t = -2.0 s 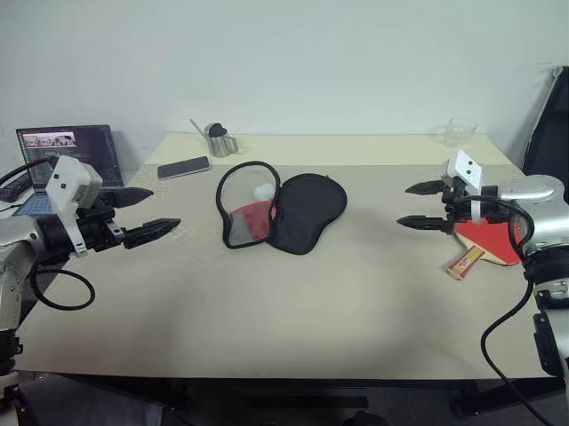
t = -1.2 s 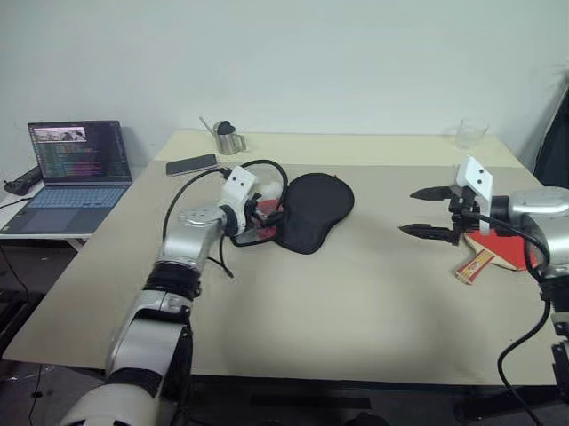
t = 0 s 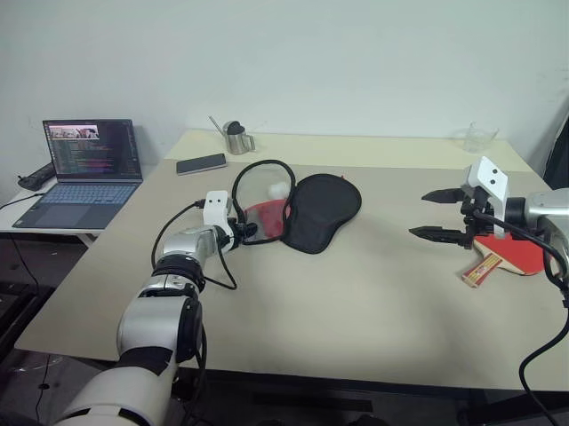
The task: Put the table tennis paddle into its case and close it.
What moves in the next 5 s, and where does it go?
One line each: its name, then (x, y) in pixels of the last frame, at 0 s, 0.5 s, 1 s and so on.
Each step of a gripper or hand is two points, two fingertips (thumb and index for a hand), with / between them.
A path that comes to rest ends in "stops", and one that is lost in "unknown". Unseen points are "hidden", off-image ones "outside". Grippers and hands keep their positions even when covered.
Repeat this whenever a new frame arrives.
black and red paddle case: (296, 209) (302, 207) (327, 197) (334, 209) (334, 213) (334, 217) (334, 219) (334, 220) (325, 220) (319, 220) (315, 221)
red table tennis paddle: (505, 255) (504, 255) (503, 253) (504, 255) (505, 255) (505, 255) (504, 255) (504, 254) (493, 248) (484, 241) (470, 234)
white plush zipper charm: (278, 191) (280, 191) (286, 186) (295, 185) (297, 185) (299, 186) (299, 187) (298, 188) (289, 188) (284, 189) (279, 191)
left gripper: (251, 226)/(257, 228) (253, 223)/(259, 225) (288, 209)/(293, 212) (298, 226)/(303, 229) (299, 232)/(304, 234) (301, 235)/(307, 239) (300, 235)/(317, 243) (244, 230)/(259, 258) (266, 217)/(277, 249) (284, 215)/(294, 247) (286, 214)/(297, 245)
right gripper: (421, 198)/(408, 231) (421, 197)/(407, 231) (422, 199)/(410, 233) (421, 204)/(409, 238) (417, 206)/(405, 240) (414, 208)/(404, 241) (413, 209)/(403, 243) (465, 182)/(447, 212) (481, 215)/(467, 221) (476, 247)/(457, 253) (463, 246)/(450, 250)

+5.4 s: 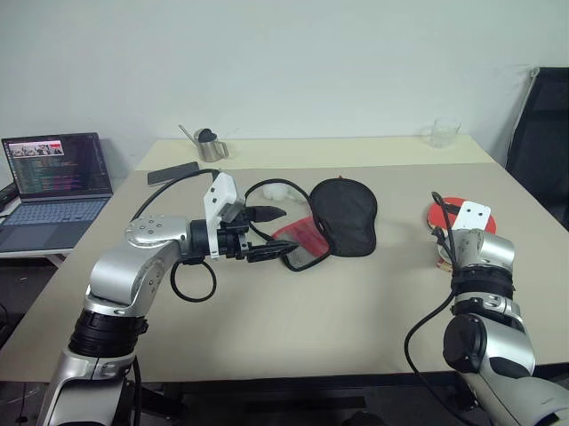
red table tennis paddle: (460, 227) (400, 200) (347, 189) (340, 203) (339, 207) (341, 207) (345, 208) stops
left gripper: (287, 213)/(299, 244) (273, 210)/(288, 240) (255, 210)/(271, 239) (249, 215)/(267, 244) (248, 217)/(266, 245) (224, 219)/(246, 242) (217, 231)/(239, 247) (238, 233)/(254, 243) (258, 234)/(268, 239) (265, 228)/(273, 231) (273, 218)/(281, 221)
right gripper: (453, 245)/(444, 248) (404, 221)/(395, 223) (361, 212)/(352, 213) (353, 223)/(344, 225) (357, 223)/(340, 225) (361, 201)/(341, 203) (355, 195)/(332, 207) (333, 210)/(314, 228) (312, 224)/(296, 250) (308, 227)/(293, 254) (316, 222)/(299, 249)

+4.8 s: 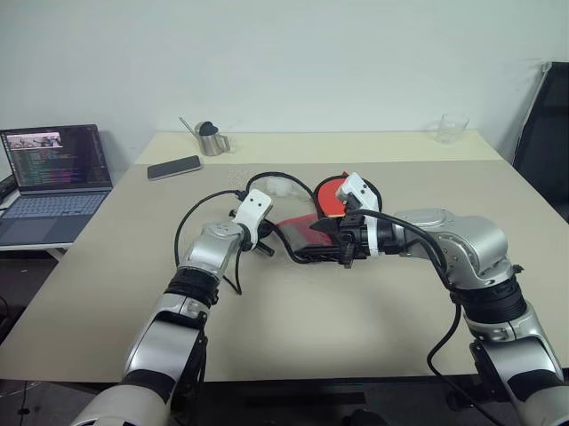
black and red paddle case: (315, 217) (328, 215) (345, 213) (351, 213) (348, 212) (347, 212) (346, 212) (349, 229) (353, 248) (355, 287) (353, 308)
red table tennis paddle: (349, 208) (350, 208) (352, 208) (351, 209) (348, 209) (347, 209) (346, 209) (348, 225) (351, 243) (352, 281) (350, 301)
white plush zipper charm: (279, 186) (280, 186) (281, 186) hidden (279, 186) (278, 186) (277, 186) (287, 193) (298, 200) (304, 227) (302, 241)
left gripper: (268, 224)/(275, 226) (287, 208)/(297, 214) (311, 191)/(324, 201) (288, 190)/(308, 205) (258, 202)/(280, 228) (256, 209)/(278, 235) (257, 212)/(280, 239) (253, 209)/(276, 236) (249, 206)/(271, 233) (261, 205)/(280, 232) (265, 211)/(283, 237)
right gripper: (309, 226)/(293, 254) (336, 211)/(316, 234) (368, 192)/(345, 210) (385, 201)/(364, 208) (368, 223)/(364, 226) (365, 223)/(361, 227) (362, 223)/(358, 226) (365, 242)/(361, 246) (368, 262)/(365, 267) (372, 304)/(368, 310) (370, 327)/(367, 334)

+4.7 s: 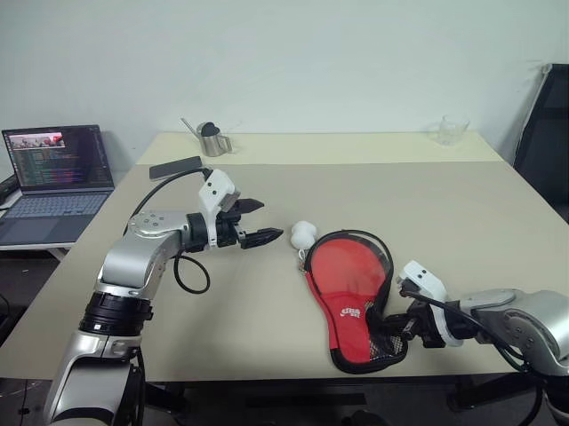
black and red paddle case: (354, 299) (352, 315) (342, 314) (339, 312) (335, 301) (334, 297) (336, 299) (342, 302) stops
red table tennis paddle: (351, 292) (350, 307) (340, 308) (337, 306) (334, 296) (333, 292) (335, 293) (341, 295) stops
white plush zipper charm: (304, 235) (300, 246) (293, 248) (290, 247) (284, 244) (281, 243) (282, 243) (289, 243) (289, 245) (290, 244) (298, 245)
left gripper: (265, 205)/(284, 232) (265, 215)/(283, 240) (266, 212)/(284, 239) (267, 210)/(284, 237) (265, 210)/(284, 236) (263, 208)/(282, 234) (257, 205)/(277, 230) (252, 206)/(273, 229) (269, 217)/(291, 236) (281, 233)/(302, 248) (293, 237)/(310, 248)
right gripper: (372, 317)/(368, 324) (369, 334)/(366, 341) (361, 335)/(357, 343) (357, 333)/(354, 340) (353, 320)/(349, 327) (356, 299)/(351, 308) (368, 260)/(358, 275) (329, 257)/(316, 276) (315, 256)/(301, 273) (321, 252)/(306, 267) (324, 254)/(309, 269)

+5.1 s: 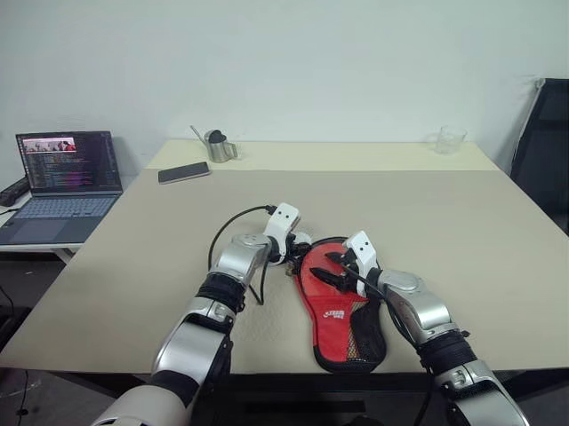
white plush zipper charm: (300, 245) (299, 240) (295, 239) (291, 238) (289, 237) (287, 236) (292, 225) (298, 212) hidden hidden hidden
white VR controller: hidden hidden hidden hidden hidden hidden hidden hidden (55, 194) (91, 201) (116, 226)
left gripper: (296, 238)/(312, 248) (298, 233)/(309, 240) (294, 233)/(309, 243) (289, 232)/(303, 243) (287, 233)/(299, 241) (285, 233)/(294, 239) (290, 224)/(297, 229) (296, 213)/(300, 217) (312, 219)/(316, 222) (337, 224)/(341, 227) (355, 230)/(358, 233)
right gripper: (325, 255)/(309, 270) (328, 259)/(314, 275) (330, 259)/(315, 276) (330, 259)/(315, 276) (329, 259)/(315, 276) (329, 259)/(315, 276) (329, 261)/(315, 278) (330, 263)/(316, 280) (338, 275)/(323, 294) (345, 281)/(330, 301) (347, 284)/(332, 304)
human hand: outside outside outside outside outside outside outside outside (64, 200)/(60, 170) (97, 215)/(106, 179) (119, 244)/(136, 204)

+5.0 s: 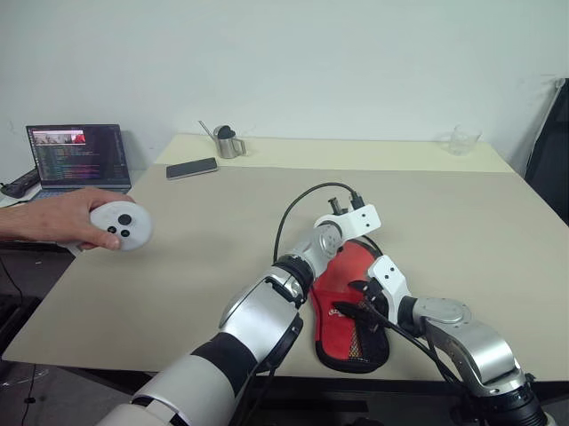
white VR controller: (116, 226) (118, 275) (114, 303) (103, 255) (90, 203) (109, 216) (129, 229) hidden hidden hidden hidden
left gripper: (355, 230)/(358, 233) (363, 238)/(366, 241) (371, 251)/(374, 255) (347, 242)/(351, 246) (319, 233)/(323, 236) (340, 236)/(344, 239) (361, 239)/(365, 242) (349, 233)/(355, 242) (335, 226)/(344, 242) (321, 225)/(337, 248) (327, 232)/(340, 265)
right gripper: (347, 284)/(332, 304) (349, 284)/(333, 304) (350, 285)/(334, 305) (347, 285)/(332, 306) (343, 286)/(328, 306) (346, 288)/(330, 308) (349, 290)/(333, 310) (352, 292)/(340, 314) (356, 295)/(349, 320) (359, 282)/(354, 310) (365, 219)/(357, 243)
human hand: (119, 244)/(136, 204) (103, 306)/(151, 266) (92, 342)/(148, 296) (100, 279)/(127, 240) (106, 218)/(101, 182) (116, 238)/(132, 200) (126, 258)/(162, 218) outside outside outside outside

